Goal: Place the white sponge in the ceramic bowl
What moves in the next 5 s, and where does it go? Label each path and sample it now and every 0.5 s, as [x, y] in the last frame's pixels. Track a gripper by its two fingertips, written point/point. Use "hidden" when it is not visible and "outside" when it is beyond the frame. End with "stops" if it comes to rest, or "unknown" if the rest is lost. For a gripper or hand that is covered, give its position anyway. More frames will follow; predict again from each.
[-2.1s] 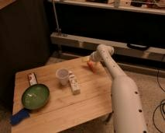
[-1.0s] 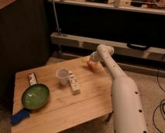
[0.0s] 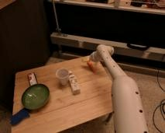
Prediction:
robot's right gripper: [94, 62]/[82, 62] [89, 61]/[76, 66] [82, 62]/[70, 73] [81, 63]/[69, 73] [72, 65]/[63, 80] [55, 75]/[51, 95] [28, 88]/[31, 110] [17, 95]/[22, 115] [24, 95]/[31, 114] [22, 100]/[39, 113] [20, 102]/[40, 110]

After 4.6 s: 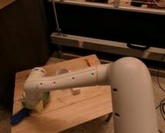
blue sponge: [20, 117] [20, 117] [20, 117] [20, 117] [20, 117] [20, 117] [20, 117] [19, 116] [14, 114] [8, 106] [15, 91]
robot's right gripper: [22, 101]/[39, 112] [21, 100]/[39, 111] [16, 93]/[26, 110] [1, 98]/[13, 114] [10, 102]/[21, 118] [10, 107]/[21, 121] [12, 111]/[24, 124] [15, 113]/[21, 120] [13, 116]/[14, 116] [6, 108]/[7, 109] [19, 90]/[20, 91]

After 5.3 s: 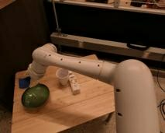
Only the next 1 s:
blue sponge: [27, 82] [31, 84] [30, 93]
robot's right gripper: [30, 84]/[31, 85] [35, 85]/[35, 86] [32, 92]/[35, 96]

